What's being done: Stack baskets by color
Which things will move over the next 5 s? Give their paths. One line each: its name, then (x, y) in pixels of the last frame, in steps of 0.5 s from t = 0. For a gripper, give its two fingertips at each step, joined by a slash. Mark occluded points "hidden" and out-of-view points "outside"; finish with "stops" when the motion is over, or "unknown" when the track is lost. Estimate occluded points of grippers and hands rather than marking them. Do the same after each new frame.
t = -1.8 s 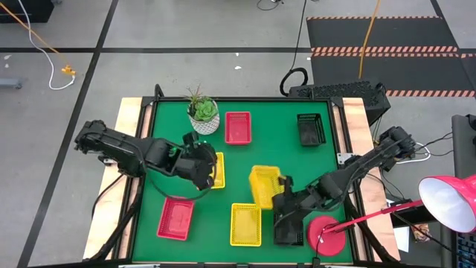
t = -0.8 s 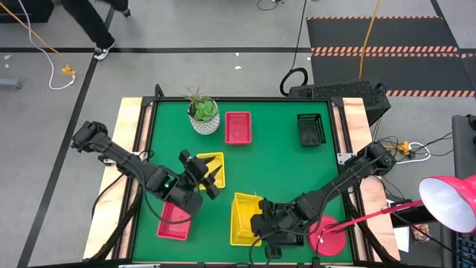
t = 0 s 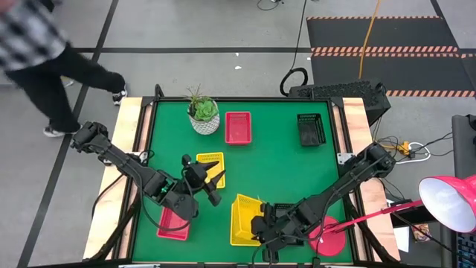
yellow plastic basket: (245, 224) (248, 219) (249, 218) stops
yellow plastic basket: (210, 170) (210, 170) (210, 170) (210, 170) (210, 170) (210, 170) (210, 170) (210, 170) (210, 170) (232, 177) (249, 186)
robot's left gripper: (220, 162)/(226, 171) (222, 164)/(228, 172) (222, 171)/(228, 180) (223, 173)/(228, 182) (222, 176)/(227, 185) (224, 180)/(229, 189) (212, 181)/(214, 190) (210, 181)/(211, 190) (212, 182)/(212, 189) (216, 186)/(216, 186) (255, 212)/(255, 212)
robot's right gripper: (252, 239)/(252, 239) (251, 234)/(251, 234) (254, 232)/(254, 232) (259, 231)/(259, 231) (255, 238)/(254, 227) (264, 219)/(263, 207) (279, 188)/(280, 178) (292, 179)/(292, 169) (292, 180)/(292, 170) (293, 181)/(292, 170) (294, 184)/(293, 174)

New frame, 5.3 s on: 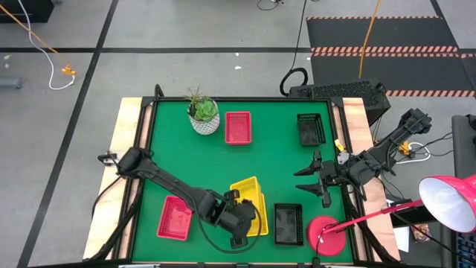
yellow plastic basket: (251, 215) (239, 234) (234, 244) (235, 243) (235, 243) (231, 230) (228, 217) (227, 211) stops
yellow plastic basket: (251, 215) (239, 234) (234, 244) (235, 244) (235, 243) (231, 230) (228, 217) (227, 211) stops
yellow plastic basket: (247, 199) (244, 206) (234, 194) (234, 201) (234, 228) (230, 228) (227, 216) (227, 210) stops
robot's left gripper: (249, 221)/(249, 221) (246, 226)/(246, 227) (236, 215)/(236, 215) (237, 212)/(237, 212) (230, 259)/(230, 259) (227, 255)/(227, 255) (231, 230)/(231, 231) (230, 229)/(231, 231) (232, 232)/(234, 239) (232, 233)/(232, 239) (230, 231)/(229, 234)

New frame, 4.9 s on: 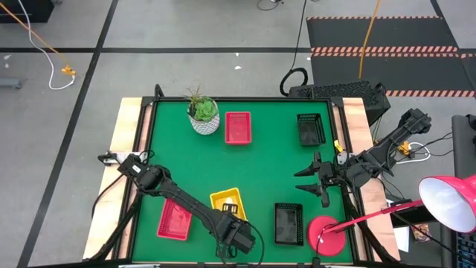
yellow plastic basket: (229, 210) (233, 212) (237, 214) stops
yellow plastic basket: (229, 210) (233, 212) (237, 214) stops
yellow plastic basket: (229, 210) (233, 212) (237, 214) stops
robot's left gripper: (230, 229)/(229, 235) (232, 231)/(232, 232) (235, 232)/(235, 235) (235, 230)/(236, 238) (239, 233)/(239, 242) (252, 217)/(252, 226) (270, 185)/(271, 194) (296, 186)/(296, 195) (255, 170)/(255, 178) (240, 165)/(240, 173) (241, 148)/(242, 155)
robot's right gripper: (297, 186)/(295, 176) (297, 186)/(295, 176) (297, 186)/(295, 176) (297, 186)/(295, 176) (297, 186)/(295, 176) (297, 186)/(295, 176) (297, 186)/(296, 176) (297, 185)/(296, 176) (296, 185)/(295, 175) (292, 177)/(291, 166) (290, 158)/(293, 148)

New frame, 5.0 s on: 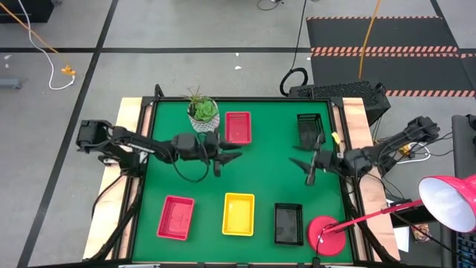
black plastic basket: (311, 129) (311, 129) (311, 129) (311, 129) (312, 128) (313, 126) (313, 126) (313, 127) (307, 136) (296, 150) (295, 170)
robot's left gripper: (241, 148)/(242, 155) (234, 132)/(235, 140) (234, 133)/(235, 140) (233, 133)/(233, 140) (230, 134)/(230, 141) (230, 135)/(231, 143) (230, 135)/(231, 143) (230, 133)/(231, 140) stops
robot's right gripper: (290, 158)/(293, 148) (284, 145)/(287, 135) (275, 139)/(279, 131) (295, 141)/(298, 133) (307, 145)/(309, 137) (308, 147)/(310, 139) (304, 144)/(305, 136) (303, 142)/(304, 139) (305, 144)/(305, 144) (288, 160)/(288, 160) (282, 196)/(282, 196)

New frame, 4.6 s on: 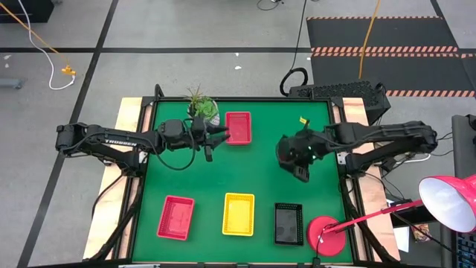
black plastic basket: (294, 153) (296, 175) (297, 196) (298, 212) (297, 209) (296, 206) stops
black plastic basket: (289, 224) (289, 224) (289, 224) (289, 223) (293, 216) (294, 211) stops
robot's left gripper: (229, 129)/(230, 136) (229, 130)/(230, 137) (230, 134)/(231, 141) (230, 136)/(231, 143) stops
robot's right gripper: (286, 165)/(286, 165) (282, 202)/(282, 202) (290, 214)/(290, 214) (292, 230)/(292, 230) (292, 226)/(292, 226) (289, 222)/(289, 222) (287, 224)/(287, 223) (286, 225)/(286, 224) (284, 226)/(284, 224) (285, 233)/(285, 224) (288, 233)/(287, 225)

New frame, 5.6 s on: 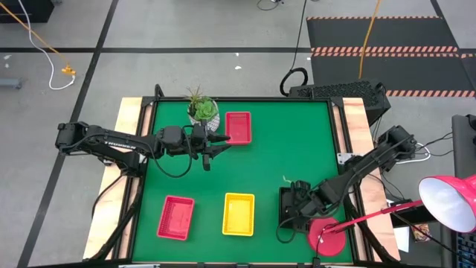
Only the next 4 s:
robot's right gripper: (290, 215)/(291, 207) (290, 215)/(290, 208) (290, 216)/(289, 209) (285, 217)/(283, 209) (260, 178)/(259, 169) (246, 163)/(247, 153) (252, 151)/(253, 140) (270, 147)/(271, 136) (281, 144)/(283, 133)

